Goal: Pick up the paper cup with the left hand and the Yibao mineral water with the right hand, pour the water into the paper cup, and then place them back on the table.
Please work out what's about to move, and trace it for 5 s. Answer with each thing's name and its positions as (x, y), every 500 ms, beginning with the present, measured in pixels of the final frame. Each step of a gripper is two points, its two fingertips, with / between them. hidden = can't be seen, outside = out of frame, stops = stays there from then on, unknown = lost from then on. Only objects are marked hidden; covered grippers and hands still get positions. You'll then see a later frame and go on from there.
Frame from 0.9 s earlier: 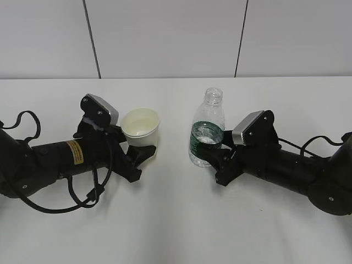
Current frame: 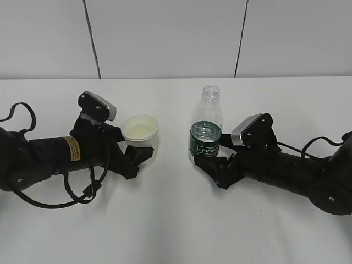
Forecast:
robot's left gripper: (133, 137)/(149, 151) (125, 147)/(140, 161) (105, 150)/(122, 164) (58, 156)/(78, 165) (23, 150)/(47, 152) (21, 149)/(45, 150) (22, 147)/(45, 148) (16, 154)/(40, 158) outside/(11, 135) outside outside
robot's right gripper: (197, 159)/(217, 141) (202, 158)/(222, 140) (203, 160)/(223, 142) (204, 160)/(223, 142) (204, 161)/(223, 145) (214, 173)/(234, 158) (261, 149)/(285, 141) (279, 160)/(305, 153) (318, 144)/(347, 135) (347, 146)/outside (349, 137)/outside

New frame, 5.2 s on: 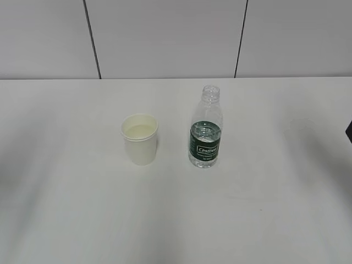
robot's right gripper: outside outside outside outside outside (301, 178)/outside outside outside outside outside outside

